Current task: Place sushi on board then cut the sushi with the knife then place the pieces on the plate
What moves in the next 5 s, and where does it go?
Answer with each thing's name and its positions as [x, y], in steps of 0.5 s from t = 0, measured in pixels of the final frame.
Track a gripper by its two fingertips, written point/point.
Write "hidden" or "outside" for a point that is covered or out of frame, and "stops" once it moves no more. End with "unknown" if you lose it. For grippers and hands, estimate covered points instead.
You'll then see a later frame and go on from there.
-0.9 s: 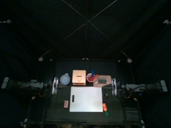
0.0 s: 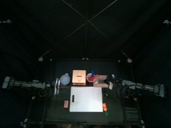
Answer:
dark green sushi roll: [102, 81] [102, 81] [102, 81] [102, 81] [102, 81] [102, 83] [100, 86] [98, 89] [93, 91] [90, 90] [90, 94]
right gripper: [102, 83]/[104, 79] [102, 83]/[104, 79] [102, 84]/[103, 79] [102, 84]/[103, 79] [102, 83]/[103, 79] [101, 84]/[102, 81] [99, 87]/[100, 84] [97, 91]/[99, 87] [92, 93]/[94, 90] [89, 92]/[91, 89] [88, 95]/[91, 92]

